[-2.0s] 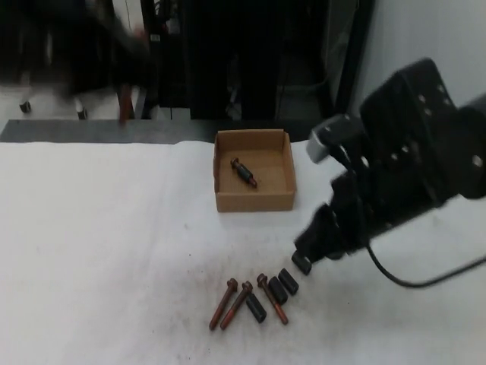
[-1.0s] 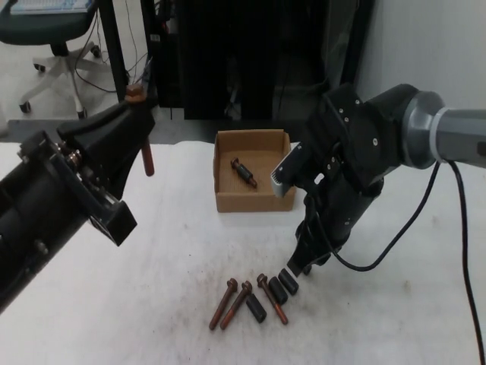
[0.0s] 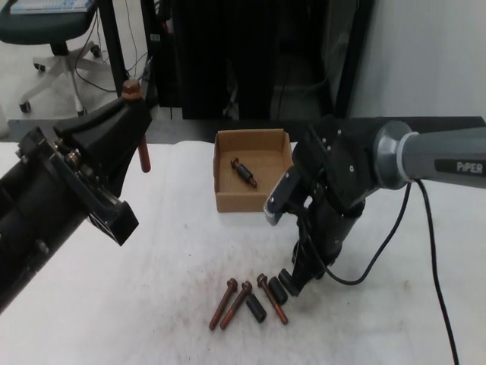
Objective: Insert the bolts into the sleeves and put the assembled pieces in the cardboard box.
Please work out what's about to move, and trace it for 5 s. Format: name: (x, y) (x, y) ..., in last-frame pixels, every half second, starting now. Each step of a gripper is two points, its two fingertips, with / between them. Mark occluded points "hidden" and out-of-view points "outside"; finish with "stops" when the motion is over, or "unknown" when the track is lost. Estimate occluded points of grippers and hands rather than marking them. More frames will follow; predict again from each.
rusty bolt: (139, 126) (137, 124) (131, 103) (156, 49) (222, 56) (236, 58) (234, 40) (234, 37) (233, 30) (233, 30) (235, 43)
black sleeve: (301, 263) (303, 260) (308, 221) (295, 124) (263, 160) (242, 138) (236, 128) (229, 124) (226, 127) (231, 113) (233, 105)
left gripper: (130, 99)/(147, 109) (128, 97)/(144, 107) (119, 74)/(135, 83) (139, 7)/(154, 17) (218, 21)/(230, 32) (233, 24)/(246, 35) (230, 4)/(244, 14) (230, 2)/(243, 9) (230, 0)/(244, 2) (230, 0)/(244, 2) (231, 8)/(245, 18)
right gripper: (297, 268)/(311, 262) (298, 264)/(311, 257) (303, 227)/(315, 218) (290, 134)/(299, 118) (257, 171)/(267, 154) (235, 151)/(246, 132) (228, 142)/(241, 123) (221, 139)/(234, 119) (217, 143)/(232, 122) (221, 129)/(236, 109) (222, 119)/(238, 100)

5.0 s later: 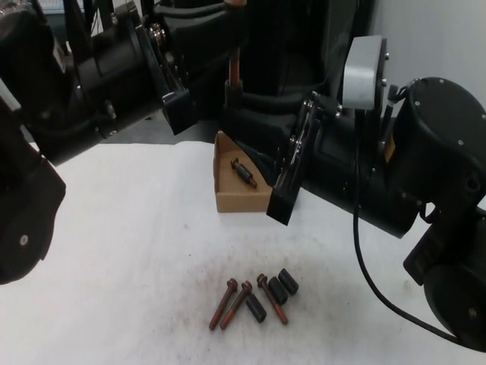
rusty bolt: (235, 43) (238, 50) (240, 67) (241, 86) (243, 107) (250, 132) (255, 149) (260, 136) (261, 145) (259, 171) (270, 175)
black sleeve: (233, 105) (239, 104) (241, 105) (242, 106) (243, 111) (249, 132) (255, 146) (259, 131) (260, 141) (258, 168) (268, 170)
bolt with black sleeve: (244, 173) (244, 173) (244, 173) (244, 173) (244, 173) (244, 173) (244, 173) (244, 173) (243, 173) (242, 173) (233, 173)
left gripper: (231, 8)/(245, 18) (232, 15)/(246, 26) (235, 30)/(248, 44) (238, 47)/(251, 63) (234, 54)/(247, 72) (204, 24)/(216, 39) (175, 25)/(187, 39) (147, 153)/(164, 172) (137, 205)/(158, 229) (139, 208)/(162, 233) (151, 210)/(174, 248)
right gripper: (222, 119)/(238, 100) (229, 117)/(245, 98) (231, 118)/(247, 99) (233, 120)/(248, 101) (235, 125)/(250, 106) (241, 141)/(254, 125) (247, 150)/(259, 138) (253, 134)/(265, 127) (253, 133)/(269, 129) (249, 143)/(271, 140) (256, 141)/(276, 136)

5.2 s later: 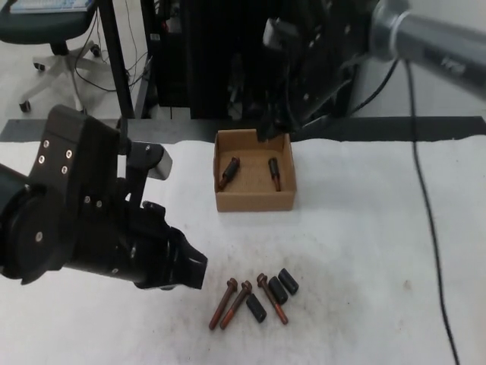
rusty bolt: (275, 174) (268, 175) (262, 177) stops
black sleeve: (273, 168) (266, 170) (259, 172) hidden hidden hidden hidden hidden hidden hidden hidden
rusty bolt: (223, 303) (223, 303) (223, 303) (223, 303) (223, 303) (223, 303) (223, 303) (220, 302) (230, 270) (249, 218) (266, 200)
left gripper: (156, 211)/(179, 255) (188, 244)/(213, 268) (220, 277)/(248, 280) (245, 299)/(268, 290) (236, 299)/(257, 296) (228, 298)/(246, 301) (224, 298)/(238, 303) (221, 294)/(232, 299) (230, 260)/(239, 264) (245, 208)/(255, 211) (265, 170)/(274, 176)
right gripper: (260, 138)/(278, 132) (337, 162)/(348, 151) (413, 187)/(417, 170) (441, 198)/(443, 179) (441, 198)/(443, 179) (441, 198)/(443, 179) (441, 199)/(443, 179) (441, 200)/(443, 180) (439, 206)/(440, 186) (435, 214)/(437, 195) (424, 194)/(426, 175)

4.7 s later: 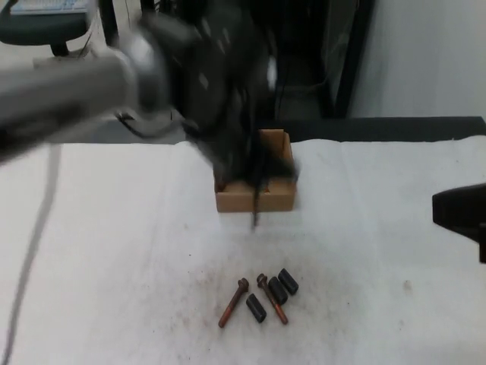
rusty bolt: (257, 198) (273, 202) (210, 186) (207, 255) (202, 264) (205, 265) (209, 266) (212, 267) (212, 267) (212, 266) (215, 233)
left gripper: (251, 187)/(261, 189) (275, 159)/(283, 167) (208, 166)/(218, 171) (203, 241)/(214, 243) (197, 253)/(210, 256) (199, 254)/(213, 259) (200, 255)/(216, 261) (202, 256)/(219, 263) (206, 259)/(220, 264) (210, 261)/(221, 266) (211, 227)/(222, 230)
right gripper: (434, 217)/(435, 198) (417, 179)/(419, 160) (387, 176)/(389, 157) (384, 177)/(385, 158) (383, 177)/(385, 158) (383, 177)/(385, 158) (383, 177)/(385, 158) (383, 177)/(385, 158) (383, 177)/(385, 158) (383, 177)/(385, 158) (385, 181)/(387, 163)

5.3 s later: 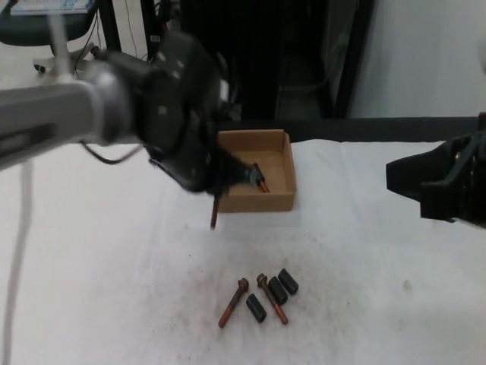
rusty bolt: (217, 200) (182, 190) (211, 253) (213, 276) (204, 290) (203, 294) (204, 295) (204, 296) (205, 296) (206, 297) (207, 299)
left gripper: (212, 192)/(223, 195) (177, 166)/(188, 173) (207, 240)/(219, 243) (212, 268)/(223, 270) (204, 284)/(216, 286) (200, 285)/(215, 290) (197, 282)/(214, 292) (195, 281)/(214, 293) (195, 285)/(213, 296) (198, 290)/(213, 300) (205, 293)/(218, 302)
right gripper: (387, 186)/(389, 167) (364, 214)/(364, 198) stops

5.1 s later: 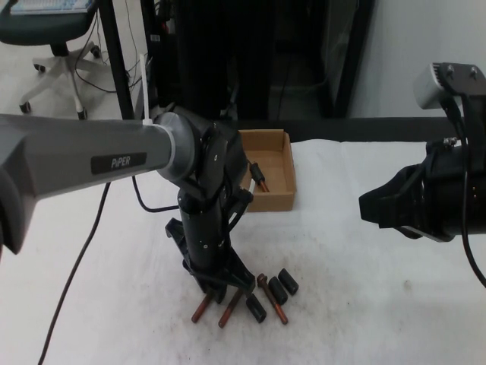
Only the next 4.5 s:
rusty bolt: (207, 300) (206, 298) (200, 284) (188, 250) (176, 216) (165, 199) (161, 194) stops
left gripper: (206, 294)/(219, 303) (205, 294)/(216, 301) (199, 278)/(208, 284) (185, 235)/(196, 243) (171, 192)/(184, 202) (156, 176)/(172, 187) (151, 171)/(168, 183) stops
right gripper: (361, 215)/(362, 199) (361, 215)/(362, 199) (356, 221)/(358, 204) (342, 234)/(347, 217) (328, 247)/(336, 230) (306, 258)/(317, 243) (286, 269)/(301, 257) (282, 275)/(301, 268) (284, 284)/(303, 277) (283, 287)/(301, 279)

